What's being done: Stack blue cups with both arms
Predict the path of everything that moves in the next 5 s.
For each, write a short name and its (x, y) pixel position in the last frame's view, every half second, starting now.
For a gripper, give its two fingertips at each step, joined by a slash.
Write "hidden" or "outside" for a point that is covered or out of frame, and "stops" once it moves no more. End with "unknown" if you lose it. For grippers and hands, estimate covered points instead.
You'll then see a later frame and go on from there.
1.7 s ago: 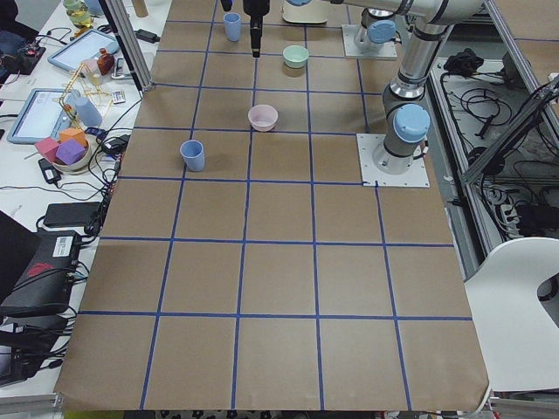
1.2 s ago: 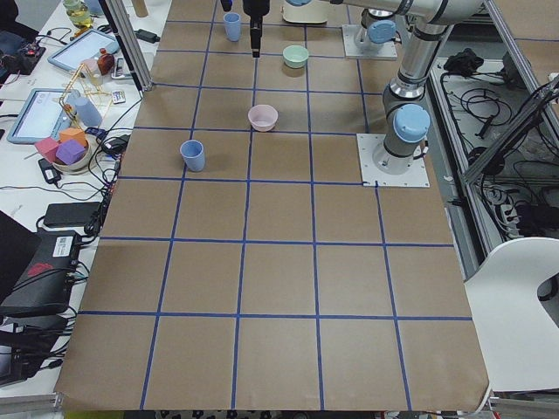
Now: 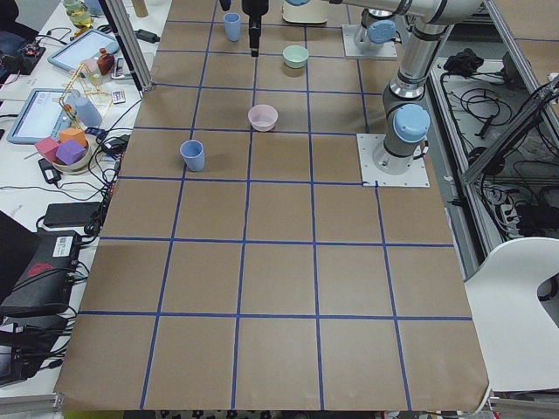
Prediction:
blue cup: (193, 155) (193, 155) (193, 155) (193, 155) (193, 155) (193, 155) (193, 155) (193, 155) (193, 155) (199, 144) (216, 112)
robot's left gripper: (255, 57)/(257, 39) (255, 59)/(256, 41) (254, 60)/(255, 42) (252, 60)/(254, 43) (247, 60)/(249, 43) (223, 83)/(226, 68) (196, 124)/(200, 108) (187, 143)/(190, 126) (190, 148)/(192, 135) (194, 142)/(195, 140) (204, 97)/(204, 96)

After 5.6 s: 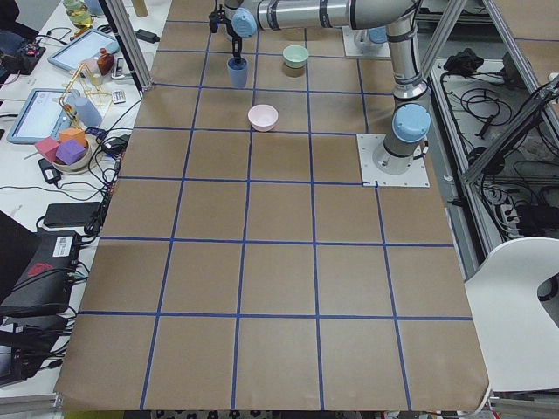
blue cup: (238, 72) (250, 76) (263, 79) stops
robot's left gripper: (238, 63)/(238, 62) (259, 66)/(259, 66) (261, 71)/(261, 68) (252, 67)/(251, 52) (250, 47)/(250, 29) (264, 57)/(262, 39) (262, 68)/(262, 50) (260, 67)/(259, 50) stops
robot's right gripper: outside outside outside outside outside outside (222, 5)/outside (222, 10)/(225, 1) stops

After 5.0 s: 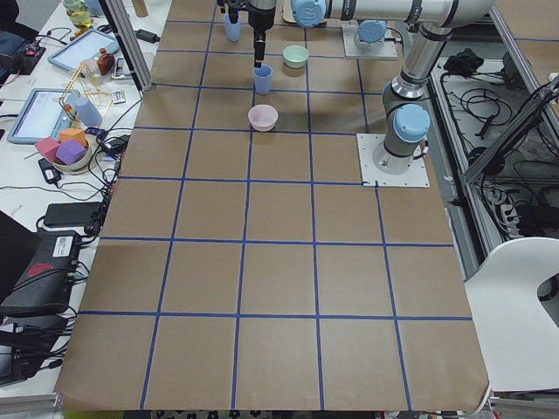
blue cup: (232, 26) (232, 26) (232, 26) (235, 29) (243, 37) (250, 45) (254, 49) (257, 53) (260, 57) (261, 62) (262, 67)
robot's right gripper: (226, 13)/(229, 3) (232, 18)/(235, 9) (235, 20)/(236, 16) (236, 11)/(236, 10) (243, 15)/(243, 15) (255, 35)/(255, 34) (261, 42)/(261, 41) (263, 45)/(264, 44) (264, 46)/(264, 45) stops

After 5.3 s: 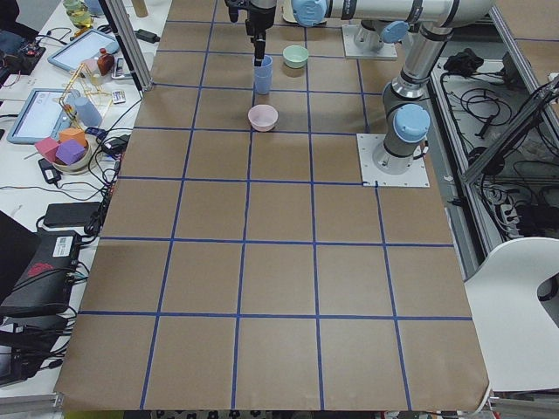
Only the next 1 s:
robot's right gripper: (255, 42)/(258, 33) (241, 2)/outside outside

